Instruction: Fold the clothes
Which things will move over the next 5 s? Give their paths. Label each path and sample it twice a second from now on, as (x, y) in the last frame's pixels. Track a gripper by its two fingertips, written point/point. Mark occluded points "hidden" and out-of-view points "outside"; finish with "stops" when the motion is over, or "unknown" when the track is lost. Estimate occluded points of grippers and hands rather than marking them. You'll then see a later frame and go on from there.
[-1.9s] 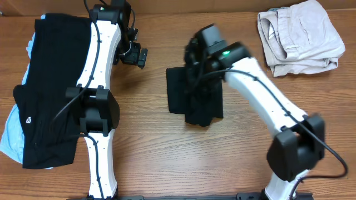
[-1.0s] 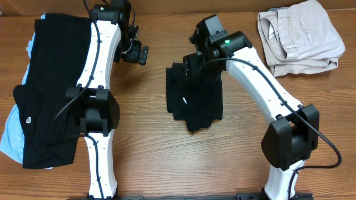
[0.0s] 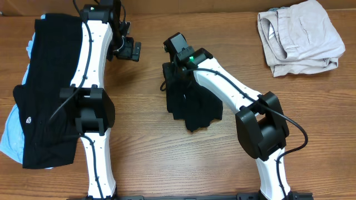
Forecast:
small black garment with white tag: (194, 95) (186, 89) (180, 83) (179, 83) (179, 83) (179, 83) (179, 83) (179, 84) (177, 84) (174, 84) (174, 84)
robot's right gripper: (172, 74)/(172, 74) (157, 51)/(165, 50) (170, 62)/(193, 63) (197, 101)/(208, 101) (195, 101)/(205, 101) (178, 99)/(188, 96) (181, 101)/(190, 99) (173, 107)/(178, 105) (154, 102)/(154, 102) (149, 107)/(164, 102) (186, 74)/(205, 78)

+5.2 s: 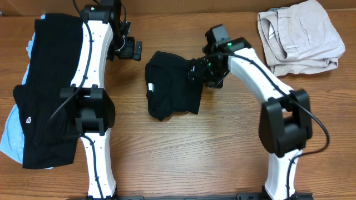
small black garment with white tag: (174, 84) (174, 84) (197, 78) (197, 78) (197, 78) (197, 79) (212, 79) (233, 52) (290, 29) (337, 18) (337, 16)
robot's left gripper: (115, 58)/(140, 58) (115, 58)/(140, 59) (115, 58)/(140, 59) (115, 55)/(140, 56) (108, 54)/(133, 54) (102, 55)/(126, 54) (102, 55)/(127, 54) (102, 55)/(126, 54) (102, 55)/(126, 54) (101, 53)/(126, 52) (101, 51)/(126, 49)
robot's right gripper: (187, 80)/(206, 86) (196, 87)/(198, 88) (222, 68)/(236, 70) (200, 58)/(219, 55) (168, 86)/(190, 73) (176, 93)/(194, 81) (199, 80)/(201, 79) (231, 43)/(234, 43) (299, 5)/(303, 4) outside (336, 4)/(339, 3)

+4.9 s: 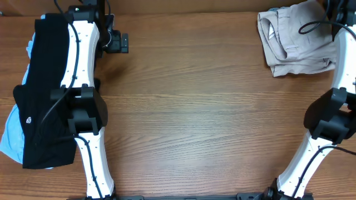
small black garment with white tag: (344, 13) (308, 24) (309, 28) stops
robot's right gripper: outside (294, 27)/(312, 16) (264, 33)/(289, 26) (261, 22)/(298, 21) (260, 32)/(295, 35) (236, 39)/(268, 33) (237, 93)/(267, 84) (238, 118)/(265, 112) (238, 120)/(264, 114) (240, 119)/(267, 113) (240, 119)/(267, 113)

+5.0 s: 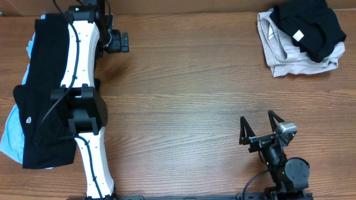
robot's left gripper: (102, 52)/(127, 49) (104, 46)/(130, 44) (67, 10)/(106, 9) (85, 55)/(118, 55) (97, 102)/(127, 103) (97, 113)/(127, 114) (98, 118)/(127, 118) stops

